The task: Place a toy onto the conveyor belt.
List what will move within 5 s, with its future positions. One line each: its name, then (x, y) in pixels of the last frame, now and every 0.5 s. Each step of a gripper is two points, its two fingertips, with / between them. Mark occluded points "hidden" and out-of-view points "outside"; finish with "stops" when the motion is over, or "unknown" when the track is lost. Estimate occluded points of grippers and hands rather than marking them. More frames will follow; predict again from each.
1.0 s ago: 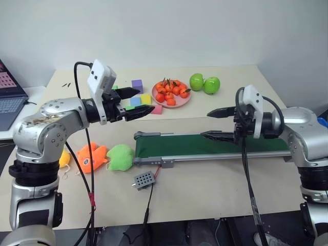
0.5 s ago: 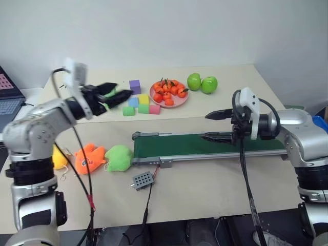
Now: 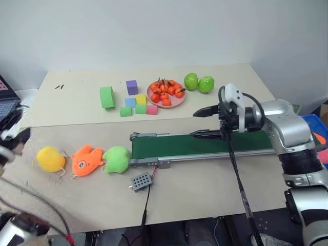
yellow plush toy: (54, 157) (54, 157) (54, 157) (57, 154) (55, 154) (48, 125) (86, 57) (130, 95) (144, 118) (150, 127) (156, 135)
left gripper: (22, 111)/(31, 129) (8, 160)/(19, 177) (39, 161)/(45, 178) (56, 147)/(61, 165) (54, 150)/(58, 165) (49, 126)/(51, 136) (88, 60)/(92, 71) (126, 94)/(127, 101) (142, 115)/(140, 124) (149, 123)/(146, 132) (156, 132)/(152, 140)
right gripper: (193, 115)/(189, 134) (183, 118)/(183, 137) (181, 120)/(183, 141) (186, 117)/(188, 140) (188, 117)/(190, 139) (189, 116)/(191, 138) (191, 115)/(192, 137) (196, 113)/(196, 134) (194, 112)/(192, 133) (193, 109)/(191, 131) (192, 107)/(190, 129)

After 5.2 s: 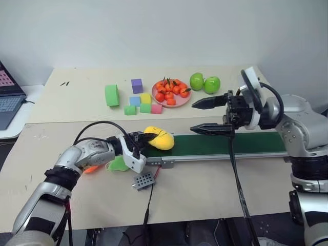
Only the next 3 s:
yellow plush toy: (159, 138) (175, 139) (196, 140) (223, 139) (250, 138) (277, 138) (294, 137)
left gripper: (158, 135)/(154, 143) (153, 124)/(153, 140) (147, 112)/(152, 134) (142, 113)/(151, 133) (142, 107)/(152, 125) (142, 101)/(153, 117) (139, 104)/(151, 119)
right gripper: (192, 106)/(190, 129) (198, 106)/(197, 128) (206, 107)/(204, 129) (208, 108)/(207, 131) (203, 106)/(203, 129) (199, 103)/(199, 126) (198, 103)/(198, 128)

